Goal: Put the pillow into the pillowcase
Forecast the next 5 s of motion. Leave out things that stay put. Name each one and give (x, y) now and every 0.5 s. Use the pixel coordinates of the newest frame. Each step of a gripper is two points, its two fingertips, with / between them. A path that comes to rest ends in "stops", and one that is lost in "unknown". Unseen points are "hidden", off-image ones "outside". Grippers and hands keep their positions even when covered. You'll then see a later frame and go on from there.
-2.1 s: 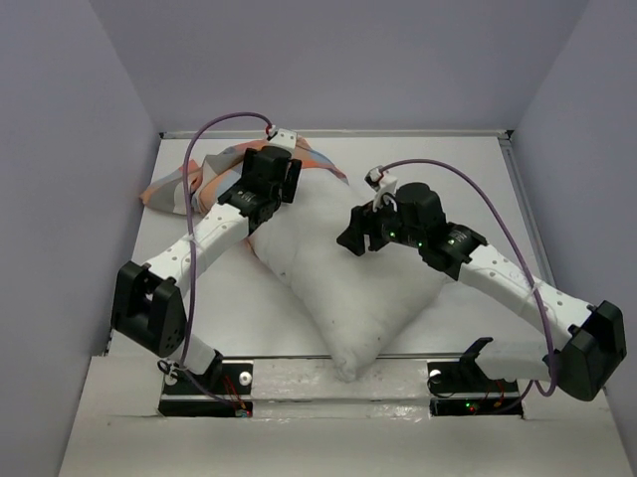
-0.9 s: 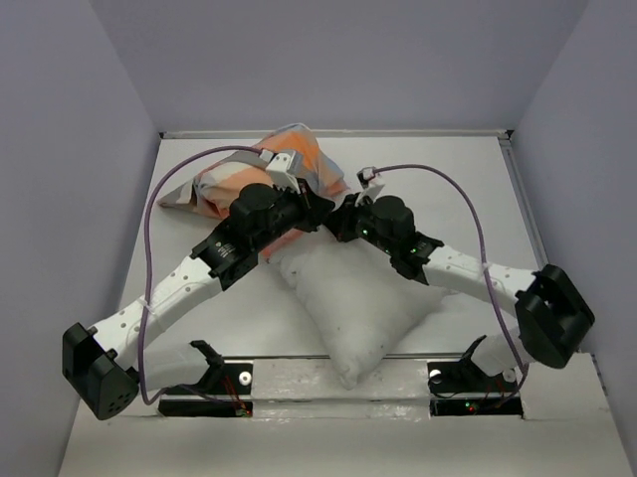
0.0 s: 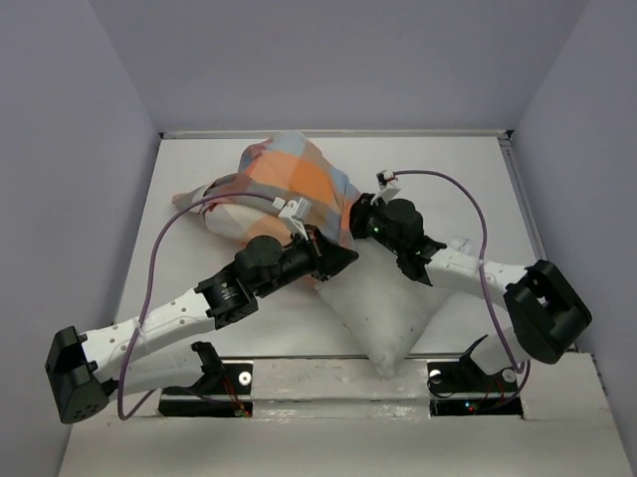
white pillow: (340, 256) (346, 267) (346, 267) (346, 267) (346, 268) (345, 269) (341, 263) (336, 248) (346, 245) stops
orange and blue checked pillowcase: (282, 202) (276, 230) (276, 233) (276, 233) (274, 234) (266, 237) (268, 227) (280, 205) (295, 191) (297, 187) (297, 185)
robot's left gripper: (358, 254)/(358, 254) (318, 219)/(349, 227) (338, 182)/(371, 196) (337, 192)/(348, 200) (343, 184)/(343, 184) (359, 172)/(359, 172) (388, 196)/(388, 196) (406, 204)/(406, 204) (330, 224)/(362, 226) (290, 258)/(321, 260) (287, 231)/(296, 231)
robot's right gripper: (334, 211)/(334, 211) (358, 223)/(377, 219) (395, 224)/(395, 224) (400, 230)/(400, 230) (369, 210)/(396, 203) (356, 229)/(357, 228) (351, 207)/(351, 207) (354, 194)/(354, 194) (380, 198)/(380, 199) (410, 171)/(430, 174) (361, 233)/(382, 223)

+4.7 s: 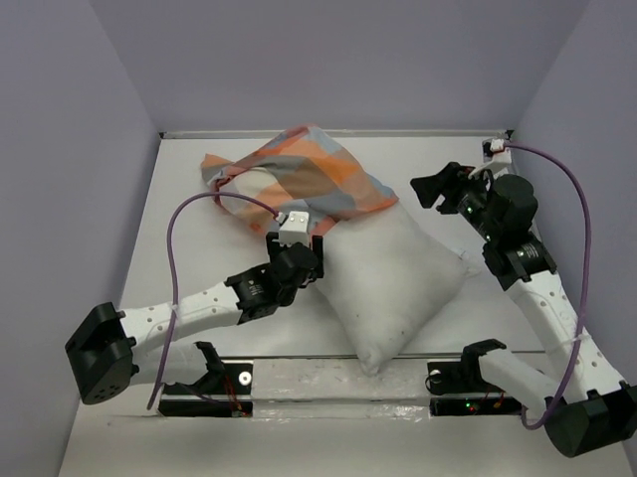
white pillow: (347, 245) (347, 244) (346, 241) (343, 232) (323, 228) (301, 273) (301, 282) (321, 256) stops
orange and blue checked pillowcase: (297, 187) (297, 185) (298, 182) (292, 185) (270, 192) (224, 241) (215, 254) (244, 227) (251, 221) stops
robot's left gripper: (290, 249)/(317, 251) (290, 228)/(290, 228) (305, 233)/(305, 233) (322, 234)/(322, 234) (321, 236)/(321, 236) (291, 224)/(291, 224) (306, 159)/(334, 158) (321, 183)/(359, 193) (316, 219)/(349, 237) (309, 219)/(336, 237) (308, 205)/(308, 205)
robot's right gripper: (411, 180)/(431, 180) (339, 255)/(364, 239) (333, 249)/(333, 249) (365, 205)/(365, 205) (318, 226)/(318, 226) (293, 246)/(293, 246) (320, 221)/(320, 221) (360, 183)/(380, 186) (379, 215)/(395, 212) (374, 235)/(390, 230) (361, 248)/(380, 239)

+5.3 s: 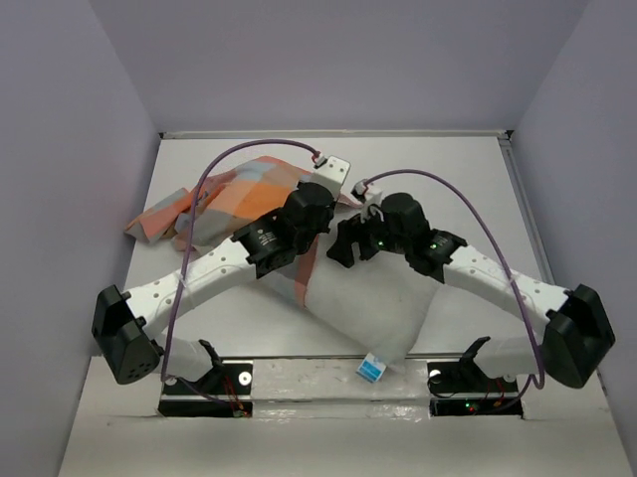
white pillow: (325, 255) (325, 251) (332, 241) (340, 233) (346, 234) (346, 234) (342, 228) (331, 220) (301, 216) (280, 224) (274, 243)
orange and blue checked pillowcase: (251, 221) (264, 208) (290, 191) (311, 178) (310, 179) (311, 179) (309, 180) (296, 184) (255, 194) (236, 216) (226, 241)
robot's left gripper: (324, 202)/(324, 202) (348, 205)/(348, 205) (361, 219)/(361, 219) (324, 220)/(357, 228) (282, 260)/(316, 267) (294, 239)/(299, 240) (306, 239)/(306, 239) (322, 244)/(322, 244) (319, 258)/(319, 258) (333, 251)/(333, 251) (313, 267)/(333, 276)
robot's right gripper: (327, 253)/(345, 239) (341, 239)/(341, 239) (328, 228)/(328, 228) (357, 209)/(360, 208) (356, 220)/(371, 214) (338, 263)/(357, 247) (335, 263)/(338, 262) (362, 212)/(362, 212) (323, 220)/(323, 220) (313, 215)/(313, 215) (314, 245)/(335, 237)

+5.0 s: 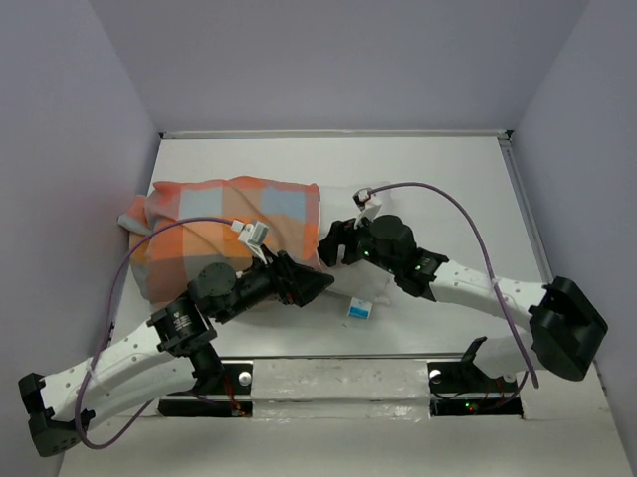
white pillow: (274, 243) (276, 244) (276, 245) (276, 247) (277, 255) (276, 263) (288, 255) (292, 252) (289, 248) stops
orange and blue checked pillowcase: (226, 241) (227, 244) (227, 245) (228, 246) (226, 248) (227, 246) (242, 235) (249, 235) stops
robot's left gripper: (313, 267)/(333, 275) (308, 210)/(343, 215) (300, 204)/(325, 213) (312, 200)/(312, 200) (320, 187)/(320, 187) (344, 195)/(344, 195) (368, 218)/(368, 218) (372, 227)/(372, 227) (337, 239)/(373, 250) (279, 272)/(312, 274) (311, 284)/(335, 292)
robot's right gripper: (314, 245)/(335, 237) (378, 217)/(405, 219) (378, 257)/(378, 257) (369, 266)/(384, 262) (341, 218)/(360, 203) (333, 261)/(333, 261) (340, 226)/(340, 226) (356, 207)/(356, 207) (354, 205)/(370, 206) (368, 217)/(389, 214) (369, 256)/(383, 250)

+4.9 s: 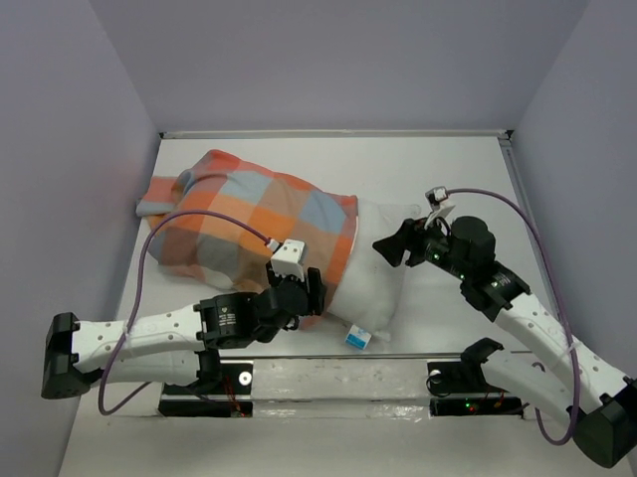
white pillow: (288, 247) (287, 246) (287, 244) (287, 244) (265, 250) (251, 257) (251, 259) (250, 262) (245, 278) (249, 275) (291, 221)
orange and blue checked pillowcase: (250, 233) (250, 229) (250, 226) (250, 232) (232, 248) (219, 259) (218, 263) (217, 265) (212, 272) (218, 269) (268, 184)
robot's left gripper: (302, 280)/(326, 286) (313, 290)/(339, 300) (326, 283)/(326, 283) (349, 274)/(349, 274) (346, 284)/(346, 284) (329, 293)/(357, 306) (308, 221)/(346, 227) (296, 215)/(316, 219) (303, 217)/(303, 217) (329, 210)/(329, 210) (370, 220)/(385, 226)
robot's right gripper: (372, 244)/(388, 238) (351, 298)/(370, 282) (354, 289)/(368, 282) (339, 270)/(339, 270) (319, 259)/(319, 259) (322, 272)/(343, 263) (367, 230)/(389, 230) (354, 246)/(354, 246) (348, 281)/(348, 281) (345, 281)/(345, 281) (332, 259)/(332, 259)

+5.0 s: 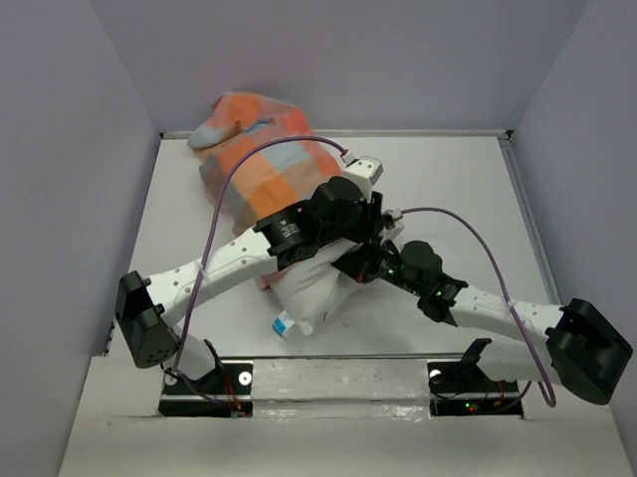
white pillow: (292, 221) (307, 209) (312, 207) (315, 207) (301, 220) (280, 236) (269, 236) (267, 235) (267, 235) (264, 232) (275, 223)
orange and blue checked pillowcase: (269, 183) (292, 168) (295, 167) (294, 169) (271, 190) (239, 215) (221, 206) (217, 201) (218, 201) (217, 197) (233, 188)
robot's left gripper: (370, 220)/(385, 226) (260, 203)/(294, 198) (232, 196)/(255, 181) (264, 171)/(264, 171) (219, 185)/(219, 185) (274, 132)/(305, 127) (291, 175)/(329, 186) (293, 195)/(322, 216) (298, 198)/(306, 205) (318, 193)/(318, 193) (355, 187)/(355, 187)
robot's right gripper: (332, 259)/(332, 259) (359, 251)/(382, 246) (301, 286)/(329, 261) (316, 266)/(316, 266) (335, 258)/(335, 258) (368, 233)/(368, 233) (378, 218)/(399, 220) (375, 236)/(393, 234) (365, 246)/(383, 241) (331, 242)/(351, 236) (326, 217)/(326, 217)

